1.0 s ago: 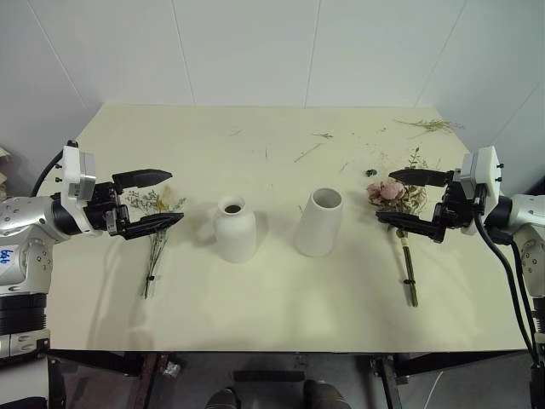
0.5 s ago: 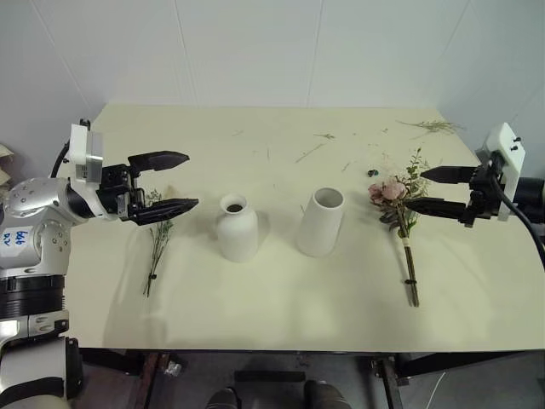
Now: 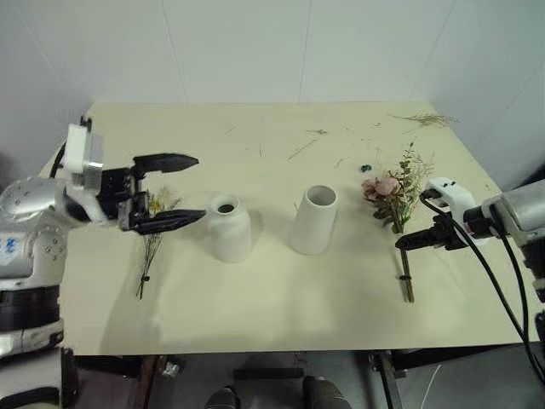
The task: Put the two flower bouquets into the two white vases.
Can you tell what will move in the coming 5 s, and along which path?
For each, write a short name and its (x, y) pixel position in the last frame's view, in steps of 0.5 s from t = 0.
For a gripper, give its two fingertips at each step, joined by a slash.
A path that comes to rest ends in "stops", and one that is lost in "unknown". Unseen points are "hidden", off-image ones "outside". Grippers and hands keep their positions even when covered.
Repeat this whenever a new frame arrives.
pink rose bouquet: (396, 209) (396, 209) (422, 138) (451, 49) (393, 61) (368, 119) (372, 143) (357, 132) (363, 135) (376, 141) (381, 140)
slender bouquet with yellow flower: (152, 230) (152, 229) (153, 229) (155, 228) (155, 228) (154, 228) (158, 228) (157, 228) (159, 226) (159, 225) (176, 141)
left gripper: (199, 161)/(206, 212) (172, 171)/(186, 221) (186, 161)/(199, 206) (200, 147)/(213, 187) (205, 152)/(221, 188) (184, 160)/(204, 194) (121, 183)/(152, 207) (151, 243)/(156, 244) (179, 260)/(183, 253) (163, 262)/(163, 249) (179, 171)/(182, 173)
right gripper: (400, 241)/(395, 245) (393, 239)/(388, 245) (399, 175)/(394, 179) (403, 95)/(394, 99) (346, 116)/(337, 121) (336, 160)/(313, 175) (375, 164)/(349, 190) (381, 202)/(378, 242) (375, 205)/(377, 256) (364, 200)/(370, 262) (364, 194)/(361, 251)

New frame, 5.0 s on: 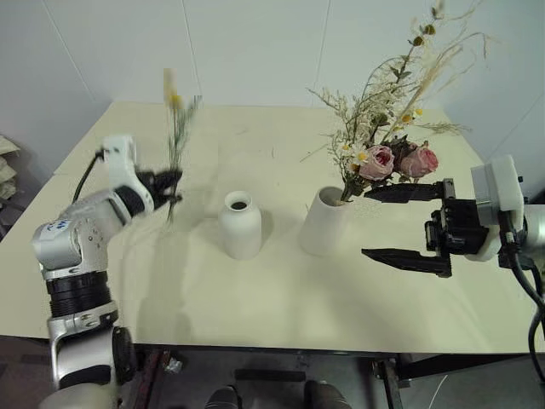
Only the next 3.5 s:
slender bouquet with yellow flower: (176, 141) (202, 64) (210, 77) (217, 91) (208, 113) (184, 134) (185, 151) (203, 163)
left gripper: (179, 171)/(182, 173) (215, 107)/(219, 108) (225, 124)/(229, 126) (235, 142)/(239, 145) (237, 153)/(244, 167) (234, 161)/(247, 190) (240, 164)/(251, 201) (237, 167)/(246, 204)
right gripper: (364, 194)/(361, 251) (359, 189)/(352, 242) (358, 187)/(348, 238) (358, 185)/(345, 233) (359, 183)/(345, 230) stops

